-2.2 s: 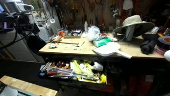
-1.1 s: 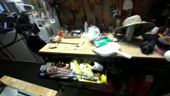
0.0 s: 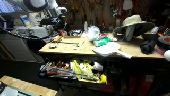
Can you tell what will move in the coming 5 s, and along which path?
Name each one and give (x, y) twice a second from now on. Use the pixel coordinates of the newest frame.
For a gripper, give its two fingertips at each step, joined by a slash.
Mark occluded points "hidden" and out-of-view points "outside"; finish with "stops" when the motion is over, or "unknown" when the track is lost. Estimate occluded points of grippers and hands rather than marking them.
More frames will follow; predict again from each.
small orange screwdriver: (83, 43) (83, 43) (83, 43) (83, 43) (83, 43) (83, 43) (83, 43) (83, 43) (83, 43) (83, 43) (80, 32)
gripper: (70, 36)/(62, 36) (76, 39)/(69, 38) (77, 39)/(70, 38) (81, 41)/(74, 41) (84, 42)/(78, 41) (85, 43)/(79, 42) (85, 43)/(81, 43) (85, 43)/(82, 42) (85, 43)/(82, 43) (84, 43)/(83, 43) (84, 41)/(84, 41)

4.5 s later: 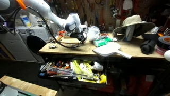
small orange screwdriver: (83, 43) (80, 33) (77, 22) hidden hidden hidden hidden hidden hidden hidden hidden
gripper: (84, 43)/(83, 43) (84, 41)/(84, 41) (81, 26)/(80, 26) (75, 12)/(74, 12) outside outside outside outside outside outside outside

